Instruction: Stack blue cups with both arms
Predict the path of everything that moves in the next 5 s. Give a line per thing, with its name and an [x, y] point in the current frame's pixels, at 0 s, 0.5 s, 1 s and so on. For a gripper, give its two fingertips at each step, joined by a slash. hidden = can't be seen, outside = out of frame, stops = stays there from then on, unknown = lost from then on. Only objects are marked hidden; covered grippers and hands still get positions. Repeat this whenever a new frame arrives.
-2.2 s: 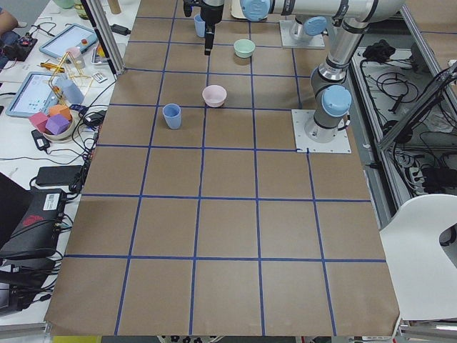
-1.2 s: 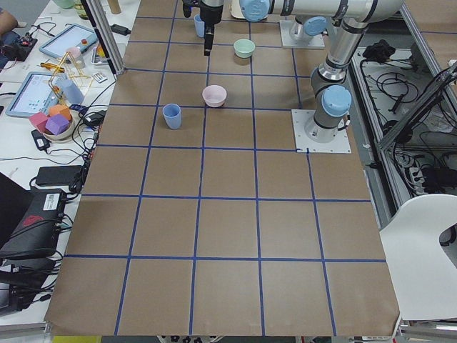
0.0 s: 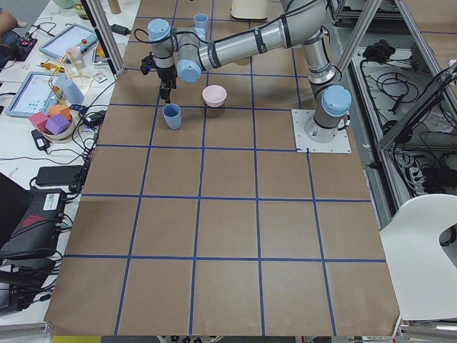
blue cup: [172, 116] [172, 105] [171, 93] [171, 82] [188, 69] [198, 64] [203, 63] stops
blue cup: [201, 25] hidden hidden hidden hidden hidden hidden hidden [203, 24] [204, 28] [206, 33]
right gripper: [166, 103]/[167, 99] [167, 93]/[168, 89] [168, 84]/[169, 80] [169, 75]/[171, 71] [187, 62]/[188, 59] [197, 57]/[198, 54] [202, 57]/[203, 54] [203, 49]/[204, 45] [203, 36]/[204, 33] [202, 41]/[202, 37] [200, 51]/[201, 47]
left gripper: outside outside outside outside outside outside outside outside [203, 17]/[204, 14] [205, 21]/[205, 18] [207, 27]/[208, 24]

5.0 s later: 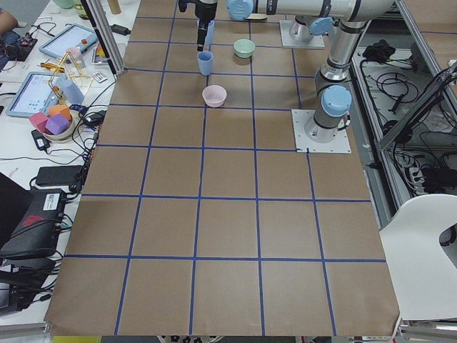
blue cup: [206, 33] [205, 38] [204, 42] [204, 45] [205, 49] [205, 53] stops
right gripper: [200, 51]/[201, 47] [207, 53]/[208, 49] [212, 54]/[213, 51] stops
left gripper: [207, 26]/[208, 24] [206, 30]/[207, 27] [205, 34]/[206, 31] [206, 36]/[206, 33] outside outside outside outside outside outside outside

